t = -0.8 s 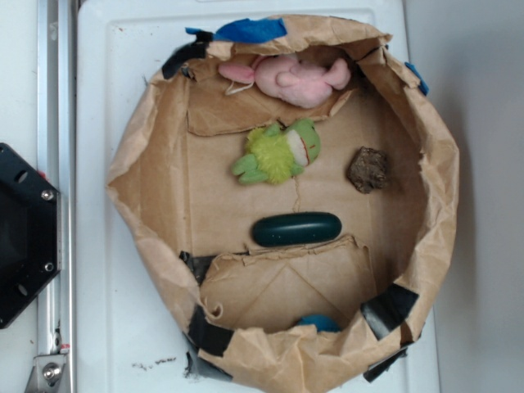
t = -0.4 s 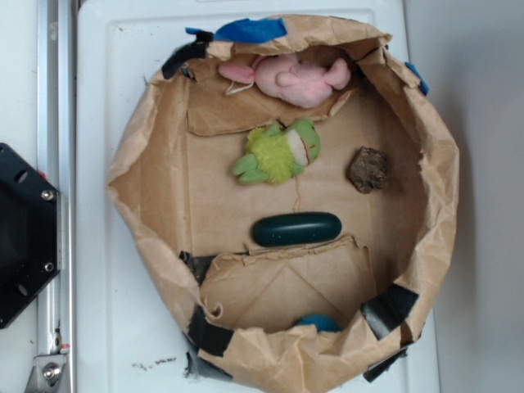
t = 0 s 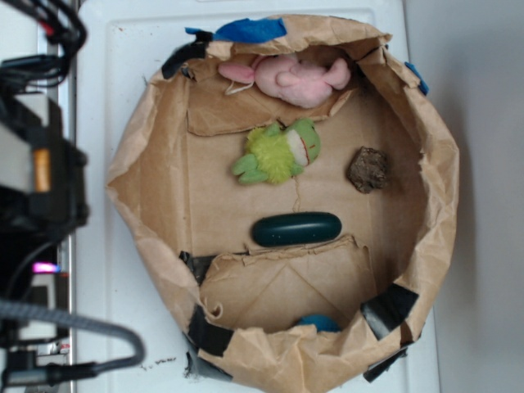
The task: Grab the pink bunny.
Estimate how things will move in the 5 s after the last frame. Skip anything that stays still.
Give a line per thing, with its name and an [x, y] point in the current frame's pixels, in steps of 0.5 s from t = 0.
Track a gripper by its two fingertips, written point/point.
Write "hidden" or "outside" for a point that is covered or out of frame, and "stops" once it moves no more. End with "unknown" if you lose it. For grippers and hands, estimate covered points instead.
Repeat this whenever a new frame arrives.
green plush frog: [278, 152] [278, 152] [278, 152] [278, 152] [278, 152] [278, 152] [278, 152] [278, 152] [279, 153] [286, 157] [291, 165]
black robot gripper: [80, 213]/[80, 159] [203, 203]/[203, 148] [277, 201]/[293, 145] [317, 190]/[339, 130] [320, 180]/[342, 114] [305, 173]/[326, 105] [300, 152]/[315, 84] [299, 145]/[311, 78] [301, 141]/[310, 74] [310, 145]/[317, 77] [318, 154]/[326, 84]

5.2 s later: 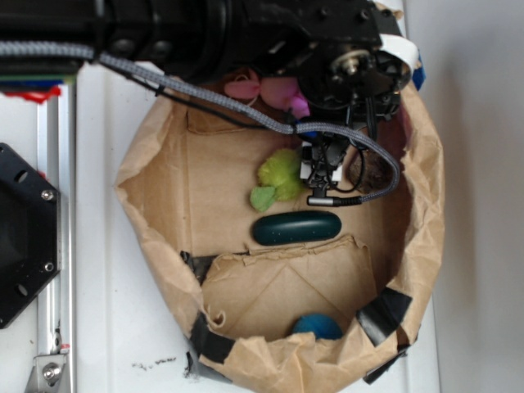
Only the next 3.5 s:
pink plush bunny: [295, 92] [291, 85] [292, 82] [292, 82] [288, 90] [286, 93] [279, 102] [273, 110]
green plush frog: [291, 170] [281, 161] [278, 152] [276, 152] [265, 152] [260, 151] [255, 157] [251, 162]
black robot gripper: [318, 158]/[329, 88] [318, 142]/[310, 73] [323, 129]/[301, 64] [319, 131]/[304, 67] [315, 133]/[303, 74] [310, 130]/[303, 82] [304, 134]/[302, 94] [299, 138]/[300, 104]

